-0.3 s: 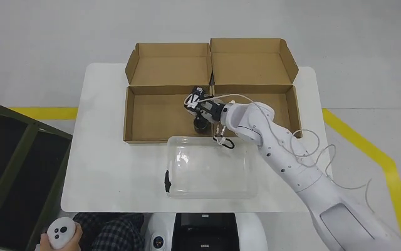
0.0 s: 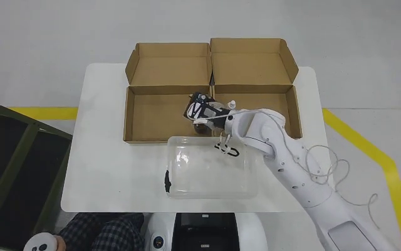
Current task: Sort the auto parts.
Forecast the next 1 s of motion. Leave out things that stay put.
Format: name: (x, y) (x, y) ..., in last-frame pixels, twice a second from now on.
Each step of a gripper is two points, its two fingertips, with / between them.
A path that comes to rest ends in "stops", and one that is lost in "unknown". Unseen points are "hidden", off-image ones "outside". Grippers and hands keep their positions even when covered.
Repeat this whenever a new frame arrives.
robot's right gripper: (183, 117)/(192, 97) (201, 138)/(219, 103) (240, 138)/(271, 104)

